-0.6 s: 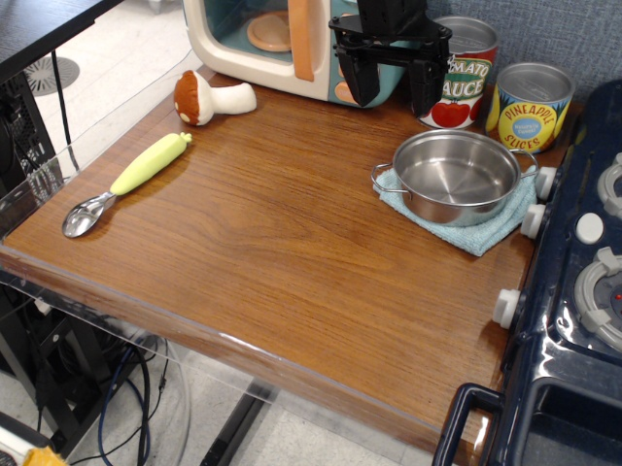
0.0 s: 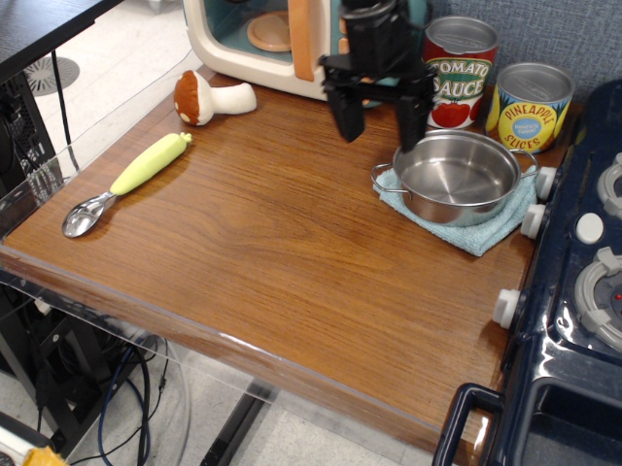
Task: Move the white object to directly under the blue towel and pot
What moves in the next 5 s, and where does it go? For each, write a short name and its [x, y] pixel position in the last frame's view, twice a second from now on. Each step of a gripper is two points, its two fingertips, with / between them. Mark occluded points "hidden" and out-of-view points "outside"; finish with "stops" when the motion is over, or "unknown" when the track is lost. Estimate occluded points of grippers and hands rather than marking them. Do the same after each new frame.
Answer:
plush mushroom toy: [212, 99] [212, 99] [212, 99] [212, 99] [212, 99] [214, 97] [216, 98] [238, 81] [260, 63] [316, 94] [374, 178]
black robot gripper: [350, 140]/[408, 149] [285, 116]/[347, 122] [219, 93]/[285, 94] [186, 92]/[251, 91] [174, 105]/[236, 105] [187, 103]/[215, 104] [195, 105]/[210, 105] [210, 90]/[224, 89] [224, 75]/[238, 74] [269, 106]/[283, 105] [324, 181]/[339, 183]

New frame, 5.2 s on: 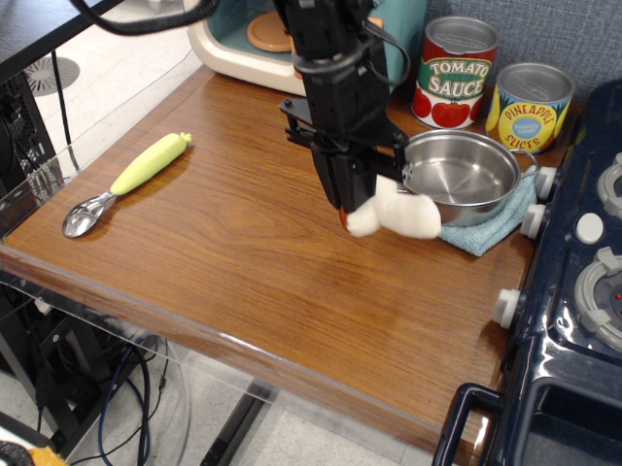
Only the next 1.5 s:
plush mushroom toy: [387, 209] [395, 228] [404, 247] [412, 266]
black robot gripper: [337, 208]/[352, 212] [344, 197]/[373, 209] [350, 187]/[394, 207] [356, 176]/[416, 204]

